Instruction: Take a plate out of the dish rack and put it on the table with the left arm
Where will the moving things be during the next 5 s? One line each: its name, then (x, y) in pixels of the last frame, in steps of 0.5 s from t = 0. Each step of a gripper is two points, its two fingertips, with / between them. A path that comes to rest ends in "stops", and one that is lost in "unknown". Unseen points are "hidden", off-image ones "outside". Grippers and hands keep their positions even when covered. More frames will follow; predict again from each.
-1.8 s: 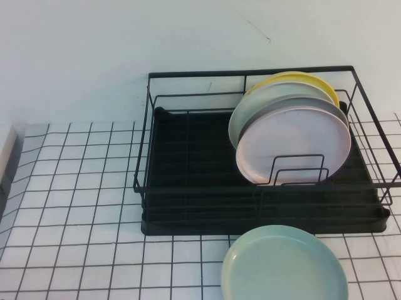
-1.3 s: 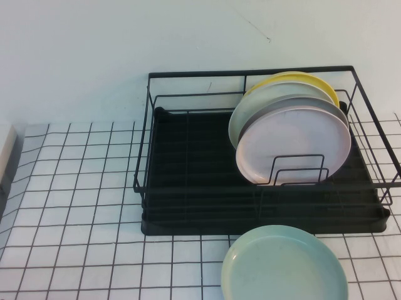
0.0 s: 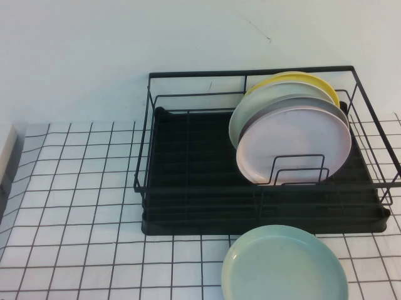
pink plate: (293, 147) (293, 147) (293, 147) (293, 147) (293, 147) (293, 147) (293, 147) (293, 145) (290, 137) (287, 128) (280, 121)
robot's left gripper: (9, 298)/(9, 298) (9, 298)/(9, 298) outside outside outside (91, 85)/(91, 85) (231, 90)/(232, 91) (264, 95)/(274, 115) (268, 104)/(272, 113) (270, 85)/(271, 87) outside

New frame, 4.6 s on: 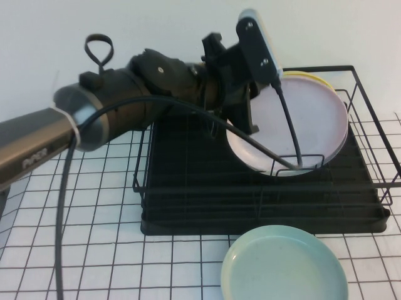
pink plate: (287, 126) (279, 120) (271, 114) (283, 236) (271, 269) (266, 268) (268, 269) (282, 274) (288, 274) stops
robot's left gripper: (268, 71)/(269, 73) outside (248, 10)/(248, 11) (270, 149)/(270, 150) (248, 210)/(248, 211) (238, 213)/(238, 213) (239, 214)/(242, 215) (254, 213)/(265, 222) (260, 192)/(265, 198) (227, 112)/(227, 113) (218, 110)/(218, 110)

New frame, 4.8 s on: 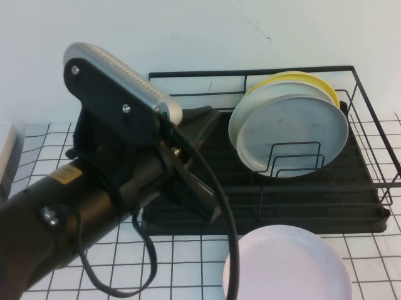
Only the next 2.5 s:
robot's left gripper: (220, 108)/(220, 108) (106, 65)/(106, 65) outside outside outside (8, 296)/(9, 296)

